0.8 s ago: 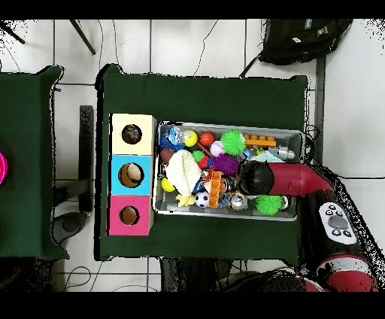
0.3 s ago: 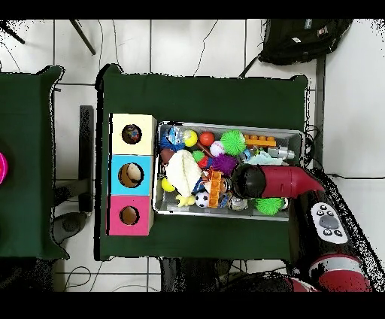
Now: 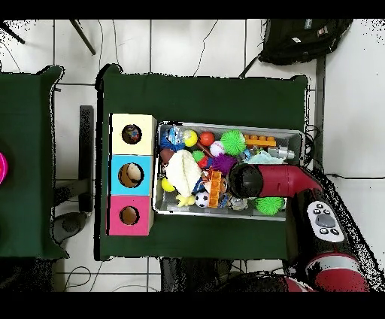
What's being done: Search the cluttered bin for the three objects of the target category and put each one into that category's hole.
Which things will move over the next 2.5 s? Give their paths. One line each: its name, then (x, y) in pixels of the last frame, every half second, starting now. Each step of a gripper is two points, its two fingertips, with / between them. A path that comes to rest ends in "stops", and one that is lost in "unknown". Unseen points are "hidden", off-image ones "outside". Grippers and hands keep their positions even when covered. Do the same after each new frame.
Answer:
gripper: (242, 170)/(252, 175) (243, 171)/(254, 176) (247, 174)/(258, 179) (246, 175)/(257, 179) (248, 175)/(252, 176) (252, 177)/(252, 177)

